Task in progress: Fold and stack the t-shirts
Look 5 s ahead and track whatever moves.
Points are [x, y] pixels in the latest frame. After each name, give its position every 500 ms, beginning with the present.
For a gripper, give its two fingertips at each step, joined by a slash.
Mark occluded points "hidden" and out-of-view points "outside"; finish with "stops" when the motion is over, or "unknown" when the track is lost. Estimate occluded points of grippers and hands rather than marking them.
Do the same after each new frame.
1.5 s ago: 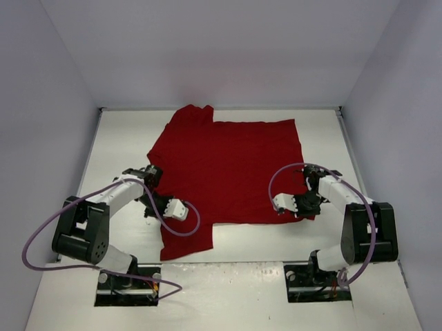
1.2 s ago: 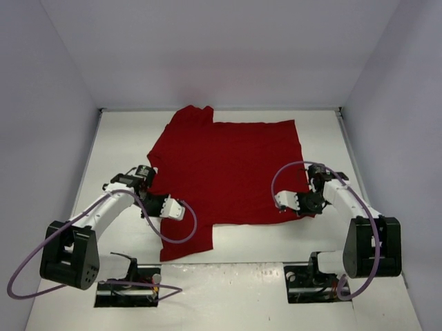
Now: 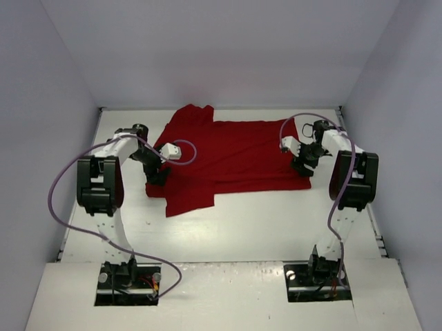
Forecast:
robot's left gripper: [160, 169]/[162, 185] [158, 164]/[160, 185] [170, 200]/[165, 215] [175, 213]/[169, 220] [175, 211]/[168, 220] [173, 209]/[167, 218] [172, 208]/[165, 218] [172, 209]/[166, 216] [171, 204]/[170, 205] [173, 174]/[173, 175] [171, 153]/[171, 155]
robot's right gripper: [300, 177]/[303, 163] [300, 168]/[302, 162] [256, 197]/[253, 184] [241, 197]/[239, 184] [216, 208]/[212, 199] [210, 212]/[205, 206] [211, 207]/[207, 201] [208, 202]/[207, 200] [211, 201]/[211, 200] [206, 164]/[205, 162] [202, 159]/[202, 158]

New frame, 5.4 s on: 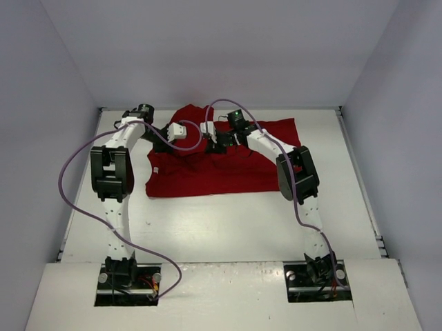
red t-shirt: [224, 157] [224, 157] [224, 157] [224, 157] [224, 157] [224, 157] [224, 157] [224, 159] [225, 167] [226, 172] [227, 178]
robot's left gripper: [172, 152]/[173, 154] [171, 144]/[173, 154] [168, 115]/[177, 129] [173, 110]/[186, 117] [170, 135]/[181, 144] [166, 179]/[166, 183] [169, 179]/[169, 183] [169, 186]/[169, 189] [168, 197]/[168, 200] [171, 191]/[169, 207] [175, 122]/[182, 136]
robot's right gripper: [205, 153]/[205, 152] [205, 155]/[207, 141] [278, 127]/[279, 126] [288, 143]/[291, 140] [288, 158]/[289, 157] [289, 180]/[289, 179] [287, 183]/[287, 182] [288, 185]/[288, 185] [291, 203]/[291, 202] [290, 208]/[288, 202] [284, 144]/[285, 138]

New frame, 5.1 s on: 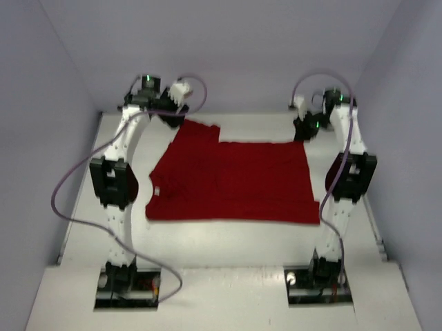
robot's left gripper: [173, 111]/[183, 121] [166, 134]/[177, 137] [165, 135]/[175, 137] [172, 138]/[175, 138] [172, 138]/[175, 138] [172, 138]/[175, 139] [172, 138]/[175, 139] [172, 139]/[174, 139] [171, 138]/[172, 138] [168, 123]/[169, 123] [168, 131]/[179, 132]
robot's right gripper: [293, 138]/[295, 134] [291, 149]/[295, 144] [294, 144]/[299, 141] [293, 140]/[296, 138] [296, 136]/[301, 133] [300, 134]/[306, 131] [295, 140]/[300, 137] [291, 140]/[292, 140] [299, 138]/[299, 137] [304, 131]/[305, 131] [304, 133]/[305, 133]

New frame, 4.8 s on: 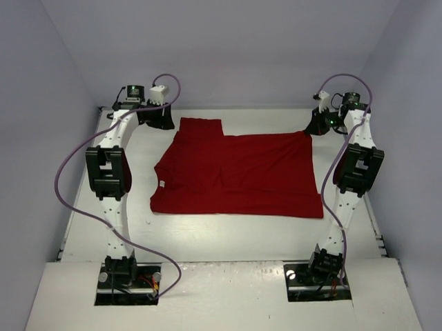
red t-shirt: [233, 173] [233, 173] [233, 173] [233, 173] [233, 173] [233, 173] [233, 173] [233, 174] [235, 180] [237, 184] [237, 185]
robot's left gripper: [165, 126]/[174, 128] [174, 132]/[182, 132] [177, 135]/[183, 134] [176, 134]/[183, 134] [170, 131]/[177, 131] [176, 134]/[182, 133] [179, 134]/[182, 134] [179, 134]/[180, 133] [167, 138]/[168, 138] [166, 167]/[166, 167] [159, 173]/[165, 178]
robot's right gripper: [304, 133]/[305, 133] [304, 133]/[305, 133] [304, 133]/[305, 133] [304, 133]/[305, 133] [304, 134]/[305, 133] [304, 134]/[304, 134] [304, 134]/[305, 134] [305, 137]/[306, 137] [318, 147]/[318, 147] [319, 164]/[319, 163] [319, 177]/[323, 169]

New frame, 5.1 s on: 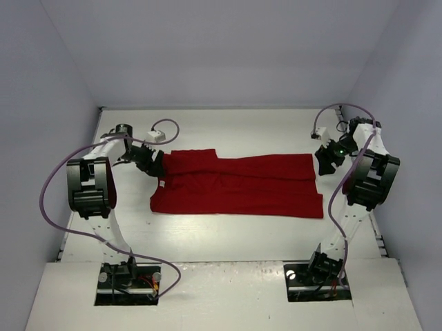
robot's left gripper: [155, 169]/[164, 176] [166, 128]/[175, 133] [173, 148]/[182, 150] [173, 150]/[181, 152] [173, 148]/[181, 151] [176, 151]/[183, 154] [179, 153]/[180, 153] [182, 144]/[183, 145] [180, 163]/[181, 164] [177, 193]/[177, 198] [177, 173]/[179, 181]
robot's right gripper: [319, 174]/[324, 165] [277, 127]/[282, 120] [211, 147]/[215, 143] [213, 147]/[217, 145] [212, 149]/[214, 147] [210, 152]/[211, 151] [210, 152]/[211, 152] [207, 149]/[207, 148] [213, 169]/[213, 168] [212, 182]/[214, 177] [235, 162]/[236, 160]

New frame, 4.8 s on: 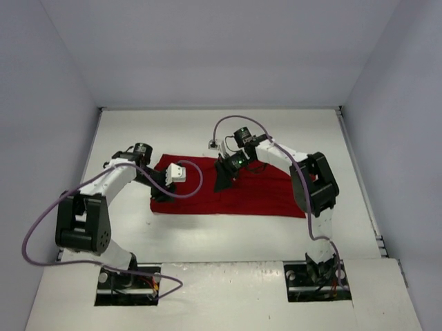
red t-shirt: [238, 187] [238, 187] [237, 185] [232, 180] [226, 184] stops
robot's left gripper: [174, 191]/[174, 202] [179, 180]/[182, 182] [178, 182]/[181, 183] [181, 146]/[184, 147] [205, 140]/[208, 141] [202, 127]/[210, 129] [178, 111]/[189, 113] [177, 137]/[188, 139] [176, 131]/[187, 134] [186, 160]/[196, 160] [189, 147]/[198, 147]
robot's right gripper: [214, 191]/[217, 184] [270, 152]/[271, 151] [286, 170]/[287, 169] [275, 187]/[275, 186] [236, 208]/[236, 208] [225, 203]/[225, 201] [276, 214]/[276, 213] [272, 217]/[272, 216] [258, 240]/[257, 239] [247, 191]/[246, 190] [259, 196]/[259, 195]

